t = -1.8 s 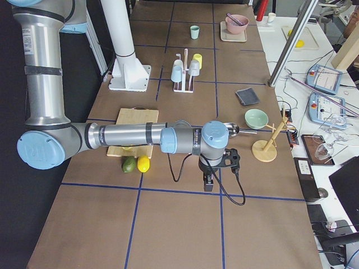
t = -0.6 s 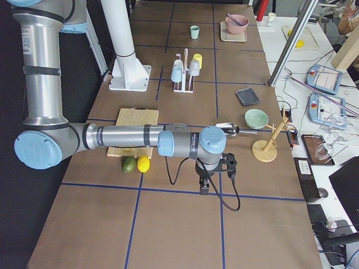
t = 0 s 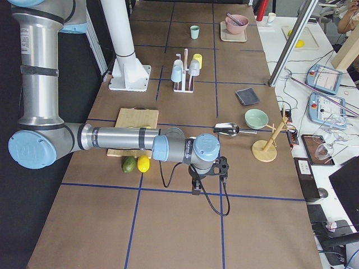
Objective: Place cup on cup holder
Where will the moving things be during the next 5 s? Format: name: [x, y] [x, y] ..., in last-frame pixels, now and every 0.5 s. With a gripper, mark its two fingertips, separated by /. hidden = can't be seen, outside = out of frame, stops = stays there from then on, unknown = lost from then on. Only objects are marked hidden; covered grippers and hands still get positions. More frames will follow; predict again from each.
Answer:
robot's left gripper: outside/[215, 3] [216, 7]/[213, 13] [214, 15]/[209, 22] [211, 17]/[206, 24] [206, 22]/[200, 28] [207, 26]/[201, 31] [208, 29]/[203, 35] [205, 30]/[201, 36] [202, 31]/[198, 37] [199, 31]/[195, 37] [197, 31]/[193, 37]
robot's right gripper: [195, 170]/[195, 190] [199, 159]/[199, 178] [212, 144]/[211, 161] [217, 139]/[216, 154] [212, 136]/[212, 151] [207, 136]/[207, 150] [203, 139]/[203, 153] [200, 139]/[201, 154] [198, 140]/[199, 154] [196, 140]/[197, 154] [191, 140]/[192, 154]

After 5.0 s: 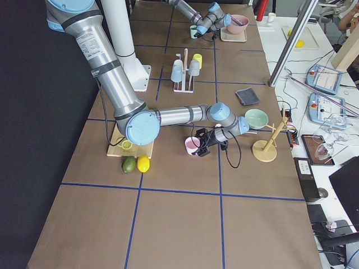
pink cup: [192, 146] [191, 146] [190, 147] [197, 143] [206, 135] [216, 125] hidden hidden hidden hidden [221, 63]
mint green cup: [195, 32] [194, 32] [194, 31] [194, 30] [198, 29] [204, 30] [206, 29] [205, 27] [204, 25] [199, 27] [190, 34]
robot's left gripper: [197, 31]/[193, 37] [195, 31]/[192, 37] [193, 31]/[191, 37] [191, 32]/[189, 37] [196, 28]/[194, 33] [205, 31]/[201, 34] [209, 34]/[203, 35] [209, 36]/[203, 37] [207, 32]/[199, 32] [208, 29]/[199, 29] [197, 37]/[188, 38]
robot's right gripper: [191, 140]/[192, 154] [188, 142]/[190, 156] [187, 145]/[188, 156] [192, 143]/[194, 154] [207, 133]/[210, 144] [216, 123]/[220, 133] [223, 114]/[231, 123] [224, 102]/[233, 111] [229, 91]/[239, 98] [225, 75]/[235, 81] [215, 61]/[225, 66]

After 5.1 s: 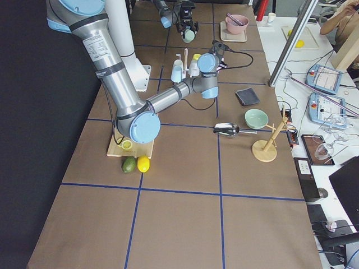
pink cup: [221, 63] [214, 53] [204, 55] [196, 58] [195, 62] [194, 67] [194, 75] hidden hidden hidden [194, 75]
mint green cup: [188, 36] [179, 39] [180, 42] [181, 45] [180, 47] [180, 48] [181, 49] [179, 54] [177, 58] stops
robot's left gripper: [194, 39]/[185, 39] [184, 41]/[174, 41] [186, 43]/[177, 43] [186, 47]/[177, 47] [185, 48]/[176, 49] [186, 50]/[176, 50] [186, 50]/[177, 50] [186, 51]/[175, 51] [186, 50]/[173, 50] [186, 42]/[173, 42] [197, 31]/[185, 33]
robot's right gripper: [214, 59]/[223, 64] [210, 47]/[219, 52] [200, 51]/[209, 53] [193, 55]/[202, 57] [192, 58]/[201, 60] [190, 58]/[202, 61] [193, 57]/[205, 60] [204, 58]/[217, 60] [207, 63]/[220, 67] [211, 72]/[223, 77] [214, 86]/[225, 93]

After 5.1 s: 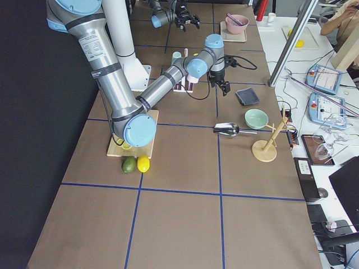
robot's left gripper: [199, 29]/[187, 32] [207, 23]/[196, 29] [210, 20]/[201, 26] [211, 19]/[206, 24] [209, 14]/[206, 17] [205, 3]/[204, 7] outside outside stops
robot's right gripper: [214, 88]/[224, 96] [212, 103]/[221, 113] [210, 132]/[216, 146] [200, 160]/[202, 178] [193, 175]/[192, 195] [191, 177]/[191, 198] [190, 180]/[190, 201] stops

